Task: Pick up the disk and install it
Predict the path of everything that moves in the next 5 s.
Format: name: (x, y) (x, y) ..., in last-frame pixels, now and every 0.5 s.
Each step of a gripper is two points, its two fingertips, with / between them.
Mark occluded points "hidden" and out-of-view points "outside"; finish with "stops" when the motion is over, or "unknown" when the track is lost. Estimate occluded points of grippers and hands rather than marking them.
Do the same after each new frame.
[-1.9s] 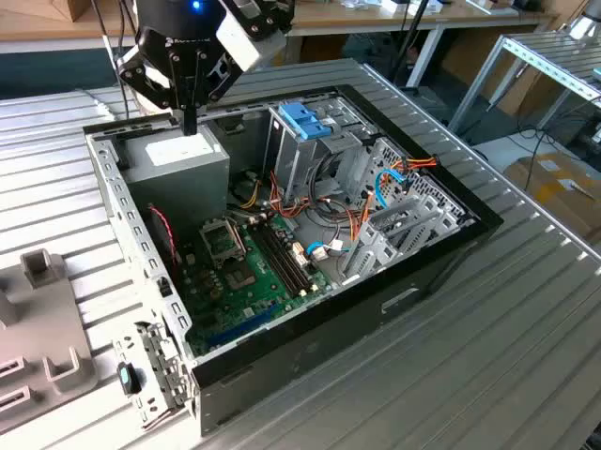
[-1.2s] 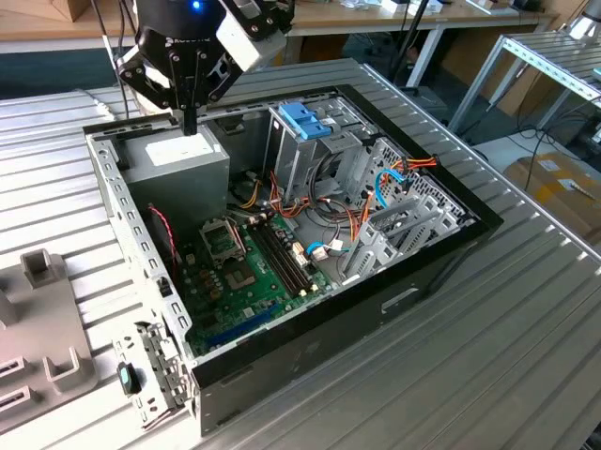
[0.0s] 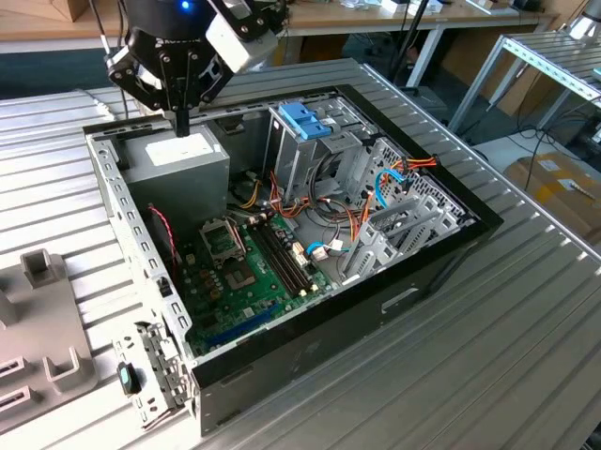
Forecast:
gripper: (186, 136)/(185, 136) (178, 137)/(178, 137) (171, 139)/(171, 139) (164, 140)/(163, 140) (156, 142)/(156, 142) (150, 143)/(149, 143) (143, 145)/(142, 145) (135, 146)/(135, 146) (127, 148)/(127, 148) (121, 149)/(121, 150) (116, 151)/(115, 151)

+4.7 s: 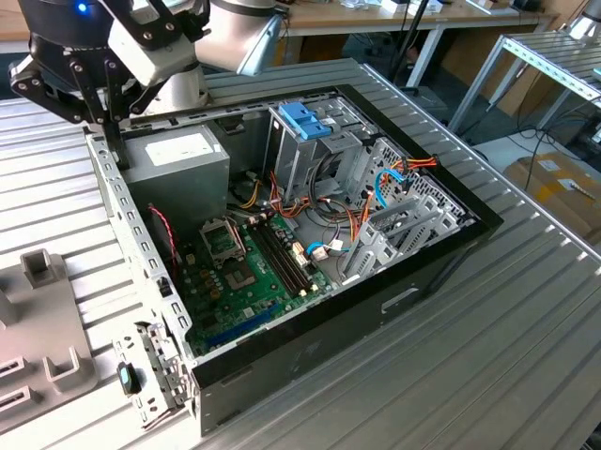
gripper: (119, 150)/(119, 150) (114, 151)/(113, 151) (111, 152)/(110, 152) (106, 153)/(106, 153) (99, 155)/(98, 155) (95, 156)/(94, 156) (94, 156)/(94, 156) (94, 156)/(93, 156) (91, 156)/(91, 156) (85, 158)/(84, 158) (77, 159)/(76, 160)

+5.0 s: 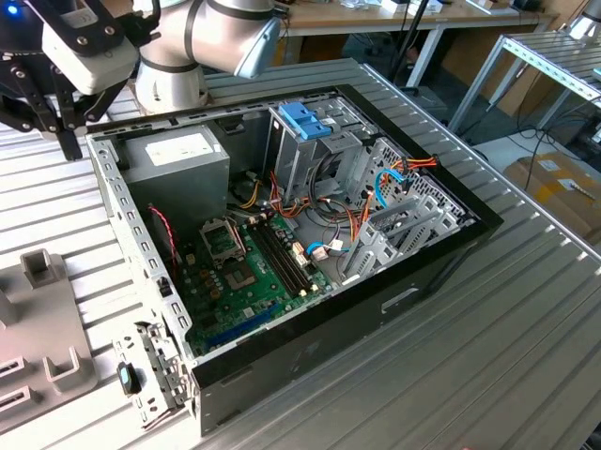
gripper: (77, 159)/(76, 160) (71, 161)/(70, 161) (70, 161)/(70, 161) (69, 161)/(69, 161) (63, 162)/(63, 163) (57, 164)/(56, 164) (44, 167)/(44, 167) (33, 169)/(32, 169) (29, 170)/(28, 170) stops

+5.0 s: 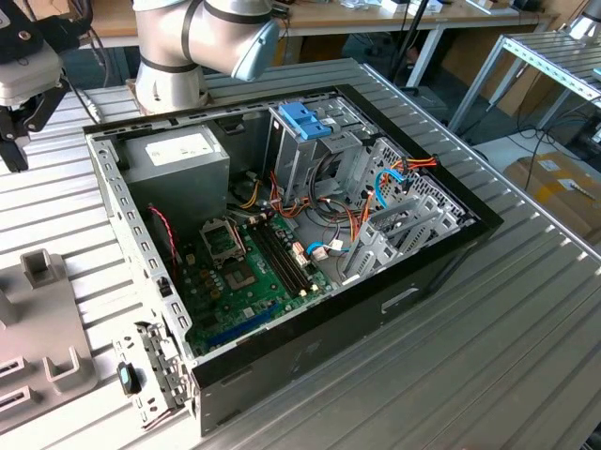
gripper: (25, 171)/(25, 171) (16, 173)/(16, 173) (16, 173)/(15, 173) (16, 173)/(15, 173) (18, 176)/(17, 176) (20, 181)/(19, 181) (22, 185)/(21, 185) (12, 187)/(11, 187) outside outside outside

